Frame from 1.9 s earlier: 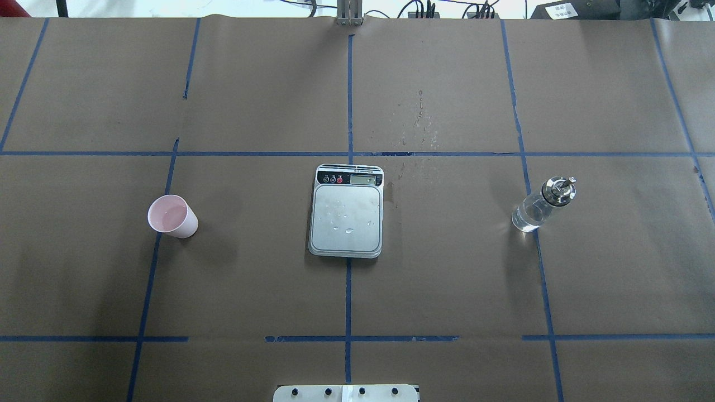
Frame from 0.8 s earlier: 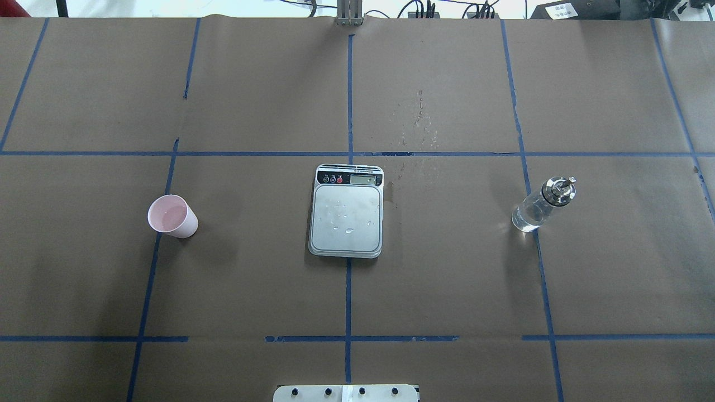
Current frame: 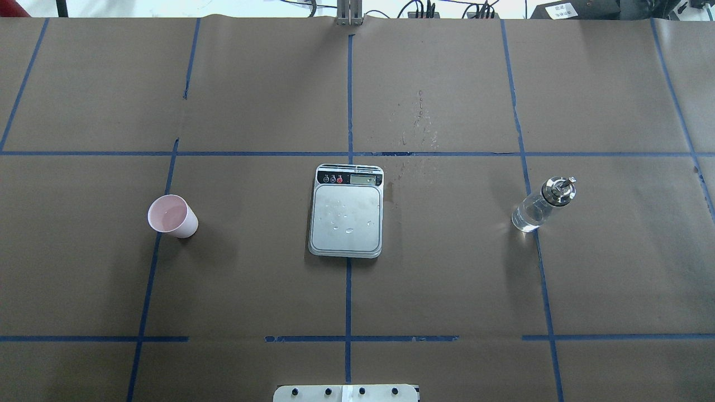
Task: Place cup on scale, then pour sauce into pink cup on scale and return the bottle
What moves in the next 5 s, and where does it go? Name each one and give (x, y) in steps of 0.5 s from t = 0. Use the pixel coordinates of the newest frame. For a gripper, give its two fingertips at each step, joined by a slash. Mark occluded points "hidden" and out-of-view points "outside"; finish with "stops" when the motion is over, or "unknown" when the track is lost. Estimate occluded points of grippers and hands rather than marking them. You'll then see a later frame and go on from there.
pink cup: (173, 217) (173, 217) (173, 217) (173, 217) (173, 217) (178, 214) (196, 204) (215, 194) (247, 187) (320, 189) (338, 197)
robot's left gripper: outside (48, 173)/(87, 177) (93, 190)/(134, 193) (115, 195)/(155, 200) (119, 202)/(158, 208) (128, 210)/(165, 217) (146, 215)/(170, 220) (166, 212)/(167, 212) (232, 188)/(234, 188) (305, 193)/(307, 193) (323, 198)/(324, 198)

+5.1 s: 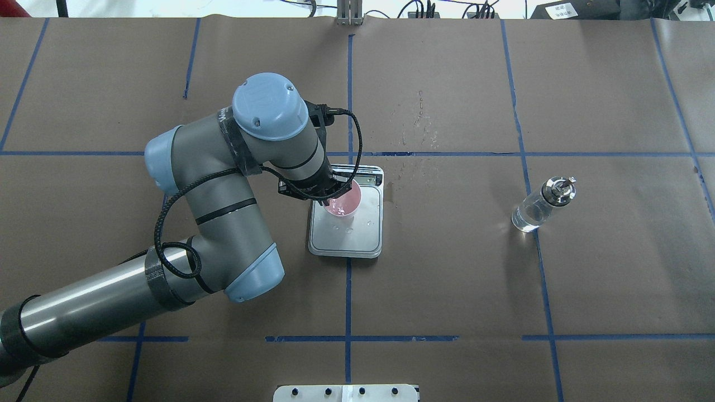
robot's left gripper: (324, 201)/(326, 201) (328, 205)/(329, 205) (327, 206)/(331, 206) (327, 205)/(341, 205) (315, 186)/(340, 185) (299, 172)/(327, 171) (293, 165)/(322, 162) (279, 160)/(309, 156) (261, 149)/(290, 146) (214, 135)/(242, 136) (205, 129)/(234, 131)
robot's right gripper: outside outside outside outside (700, 142)/outside (639, 149)/(676, 143) (589, 199)/(629, 194) (541, 234)/(586, 228) (532, 245)/(580, 241) (538, 240)/(585, 238) (535, 237)/(580, 236)

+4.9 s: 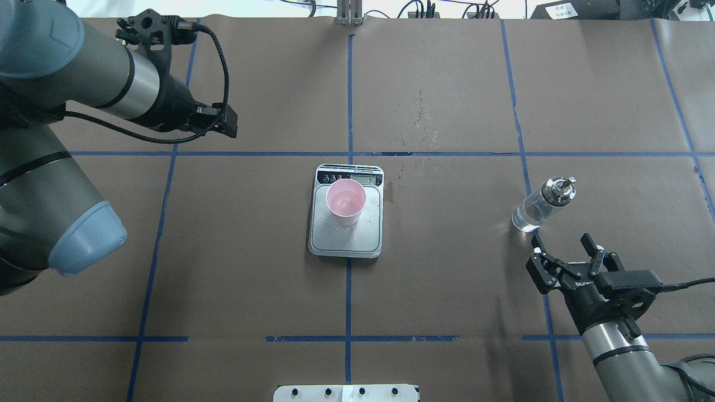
robot's right gripper: (536, 237)/(581, 236) (540, 236)/(583, 236) (531, 238)/(573, 236) (524, 236)/(566, 234) (528, 229)/(569, 227) (524, 220)/(566, 218) (524, 211)/(566, 208) (524, 207)/(567, 204) (516, 202)/(558, 200) (518, 200)/(559, 198) (523, 196)/(558, 194)

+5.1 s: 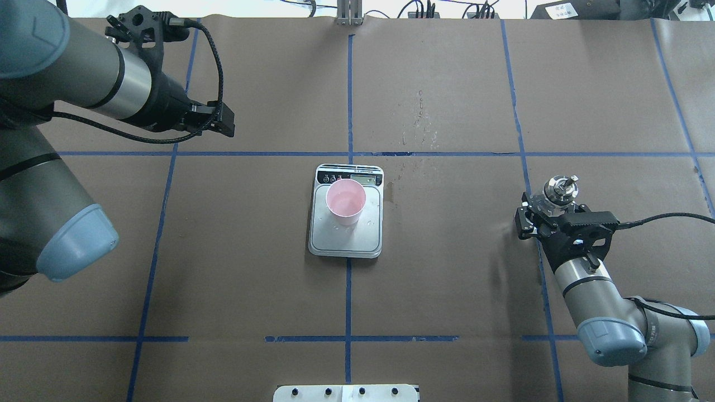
clear glass bottle with metal spout: (546, 202) (525, 191) (489, 178) (443, 176) (426, 174) (431, 169) (439, 166) (437, 164) (429, 162) stops
robot's left gripper: (202, 129)/(232, 131) (200, 130)/(230, 132) (195, 128)/(225, 129) (160, 108)/(190, 112) (138, 94)/(167, 100) (132, 98)/(162, 105) (126, 103)/(155, 110) (105, 108)/(135, 118) (65, 117)/(94, 130) outside/(29, 130) outside/(8, 144)
robot's right gripper: (524, 195)/(555, 193) (501, 182)/(532, 179) (467, 168)/(500, 163) (424, 168)/(458, 160) (404, 172)/(436, 158) (418, 165)/(442, 147) (429, 164)/(446, 143) (425, 163)/(436, 143) (420, 160)/(427, 140) stops

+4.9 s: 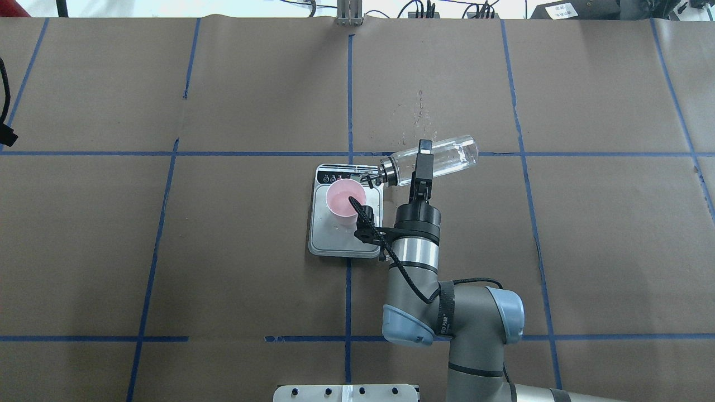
clear glass bottle with metal spout: (428, 161) (425, 158) (423, 155) (421, 153) (421, 153) (424, 156) (425, 160) (432, 170) (456, 180) (497, 193) (524, 198)
robot's left gripper: outside/(11, 141) outside/(4, 148) outside/(2, 150) outside/(0, 152) outside/(0, 152) outside/(1, 151) outside/(1, 150) outside/(1, 150) outside/(1, 150) outside/(1, 151) outside
robot's right gripper: (421, 159)/(425, 140) (420, 156)/(420, 138) (421, 154)/(418, 136) (416, 151)/(412, 133) (416, 146)/(414, 128) (418, 147)/(426, 129) (411, 155)/(431, 138) (417, 160)/(445, 146) (439, 165)/(471, 154) (483, 185)/(516, 179) (505, 191)/(537, 191)

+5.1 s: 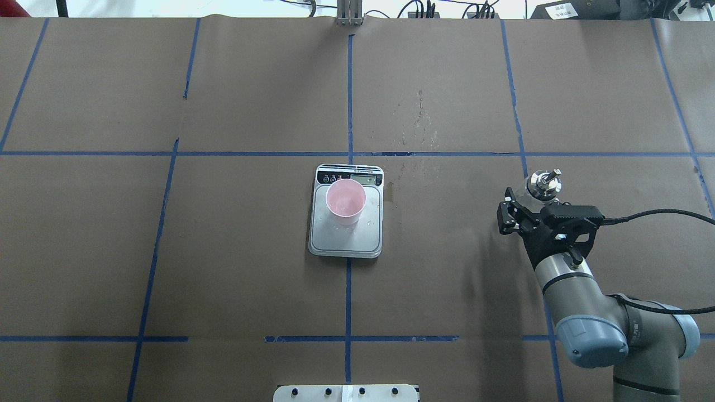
robot's right gripper: (508, 190)/(540, 191) (516, 184)/(547, 185) (516, 184)/(547, 185) (515, 185)/(546, 186) (516, 186)/(547, 187) (516, 187)/(547, 189) (512, 189)/(555, 192) (510, 192)/(553, 195) (508, 200)/(552, 201) (515, 225)/(559, 224) (552, 253)/(594, 249)

